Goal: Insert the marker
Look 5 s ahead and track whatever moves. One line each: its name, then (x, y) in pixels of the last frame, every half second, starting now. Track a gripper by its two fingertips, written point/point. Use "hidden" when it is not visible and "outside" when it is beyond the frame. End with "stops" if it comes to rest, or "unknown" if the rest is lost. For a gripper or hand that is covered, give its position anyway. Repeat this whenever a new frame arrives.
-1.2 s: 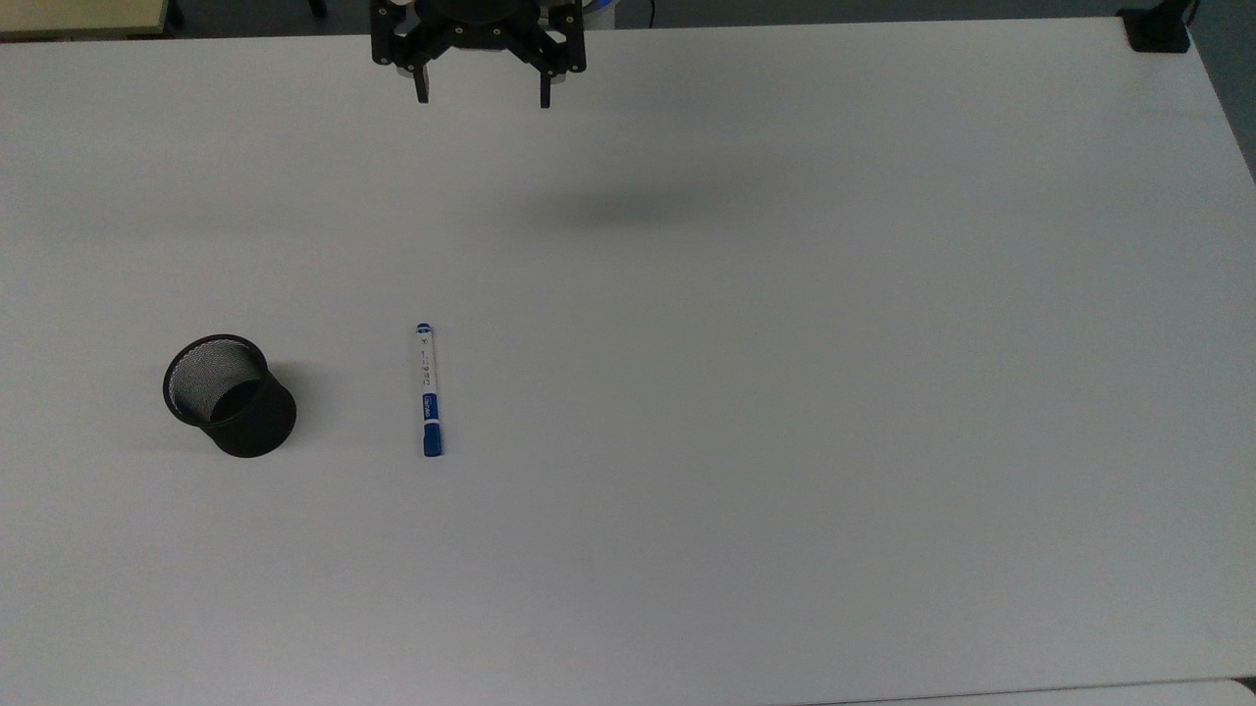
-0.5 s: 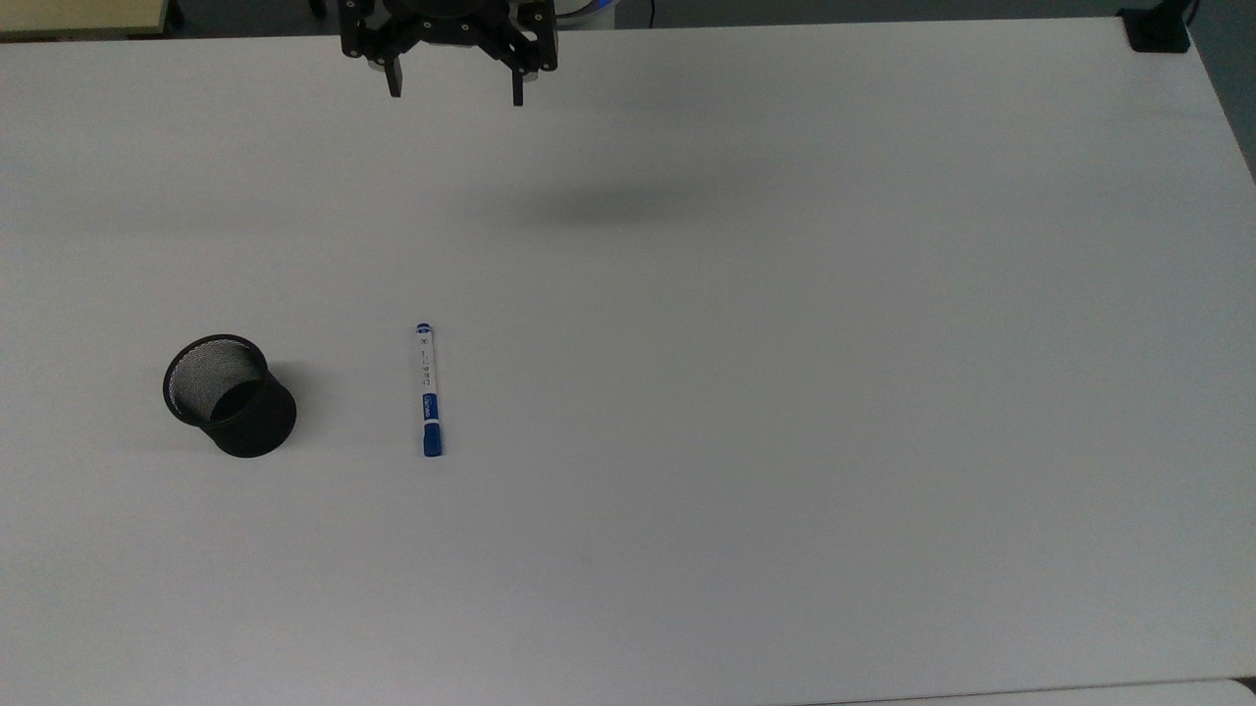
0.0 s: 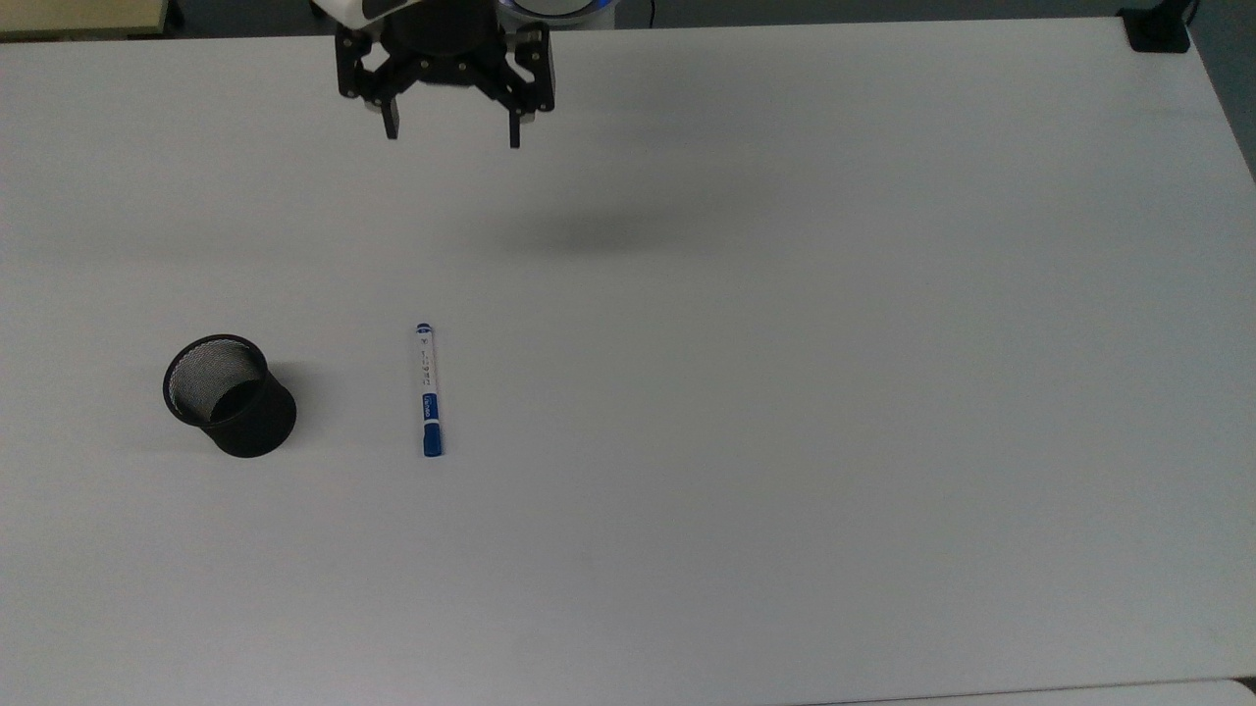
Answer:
blue and white marker: (428, 390) (428, 390) (428, 390) (429, 390) (429, 391) (403, 389) (268, 362) (163, 365) (160, 389) (188, 403) (233, 400)
gripper: (397, 128)/(508, 136) (379, 263)/(483, 271) (394, 367)/(483, 378) (404, 419)/(465, 428) (422, 432)/(439, 434) (401, 434)/(418, 437) (241, 373)/(260, 379) (108, 380)/(126, 388) (124, 421)/(142, 429) (138, 427)/(160, 436) (181, 437)/(254, 459)

